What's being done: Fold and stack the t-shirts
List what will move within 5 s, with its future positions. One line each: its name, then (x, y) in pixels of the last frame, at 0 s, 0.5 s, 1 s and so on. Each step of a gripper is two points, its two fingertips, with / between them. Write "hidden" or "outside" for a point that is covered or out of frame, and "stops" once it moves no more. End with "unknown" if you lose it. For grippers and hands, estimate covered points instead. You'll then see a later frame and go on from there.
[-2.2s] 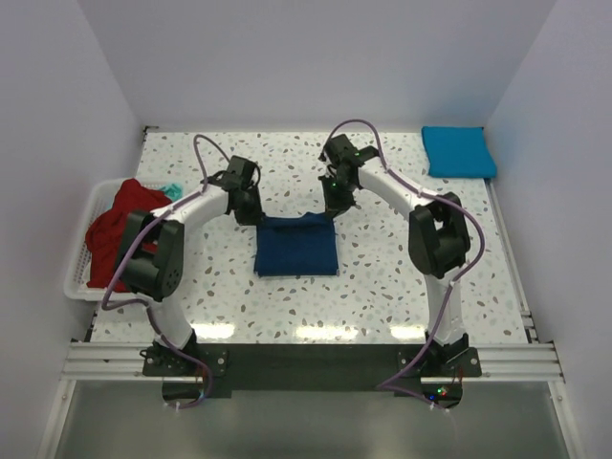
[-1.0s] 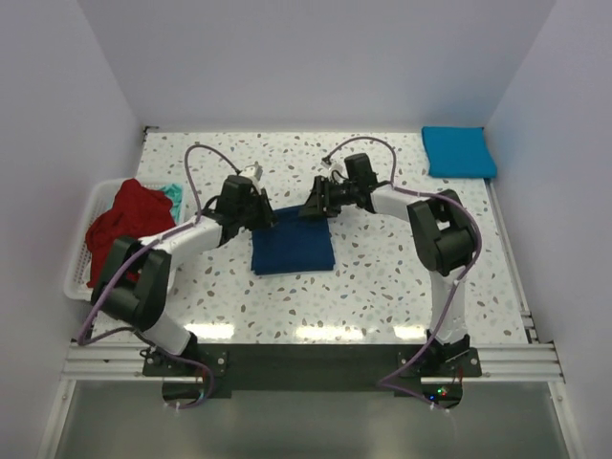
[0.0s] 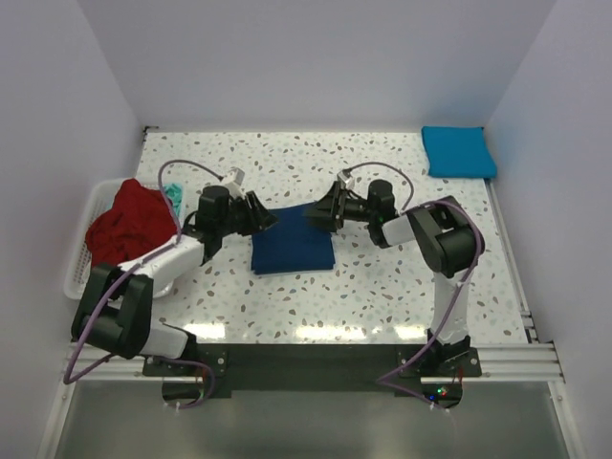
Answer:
robot's left gripper: (267, 221)/(277, 219) (259, 253)/(266, 249) (262, 251)/(268, 249) (259, 268)/(261, 267) (257, 273)/(260, 272) (260, 217)/(263, 215) (258, 217)/(259, 216) (242, 199)/(252, 195) (276, 227)/(295, 233) (324, 261)/(334, 272) (324, 265)/(332, 275)
robot's right gripper: (303, 214)/(306, 223) (308, 231)/(315, 243) (282, 249)/(295, 252) (279, 263)/(292, 269) (296, 264)/(309, 271) (300, 260)/(314, 267) (301, 261)/(316, 267) (309, 246)/(330, 247) (345, 241)/(374, 243) (377, 246)/(407, 254) (376, 249)/(406, 257)

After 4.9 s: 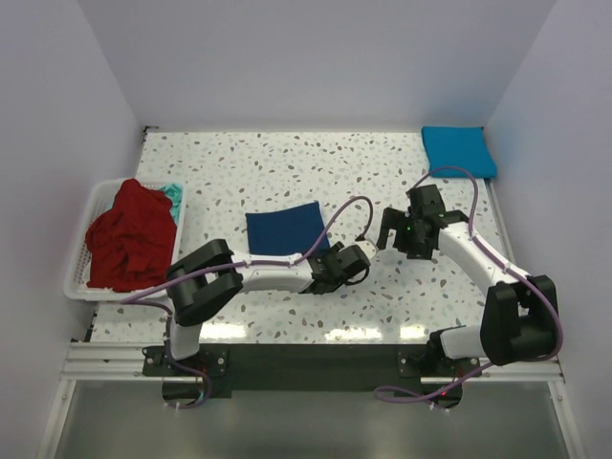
navy blue t-shirt: (289, 242) (289, 242) (289, 242) (289, 242) (294, 239) (319, 222) (362, 180) (401, 164) (425, 150) (445, 141) (454, 146)
robot's left gripper: (325, 265)/(333, 275) (326, 267)/(326, 267) (319, 256)/(319, 256) (320, 258)/(320, 258) (318, 256)/(323, 260) (268, 218)/(300, 227) (229, 250)/(261, 257) (229, 254)/(260, 261) (229, 255)/(260, 262) (230, 257)/(260, 264) (231, 259)/(262, 267)
robot's right gripper: (376, 248)/(406, 256) (372, 247)/(401, 256) (342, 239)/(361, 256) (307, 233)/(322, 250) (310, 249)/(311, 250) (337, 224)/(338, 224) (384, 175)/(385, 175) (420, 154)/(421, 154) (441, 143)/(442, 143) (462, 134)/(463, 134) (474, 144)/(477, 145)

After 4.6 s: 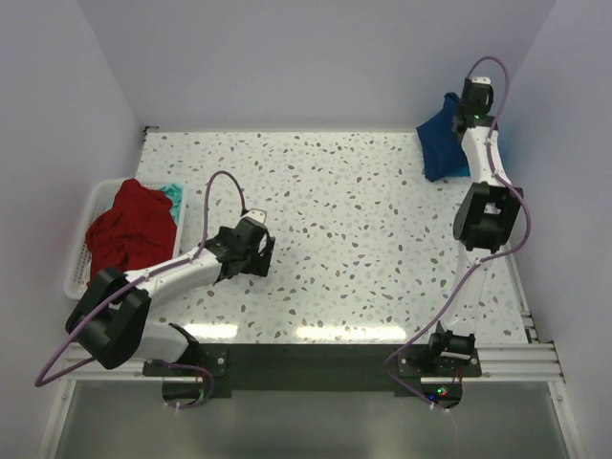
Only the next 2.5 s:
navy blue t-shirt: (449, 140) (456, 148) (458, 152) stops
robot's left gripper: (230, 258)/(260, 265) (232, 259)/(262, 267) (232, 257)/(263, 265) (218, 220)/(254, 221) (176, 219)/(213, 208) (175, 231)/(209, 216)
robot's right gripper: (471, 133)/(472, 133) (471, 147)/(486, 149) (478, 137)/(509, 143) (458, 142)/(492, 156) (433, 190)/(471, 197) (403, 221)/(439, 221)

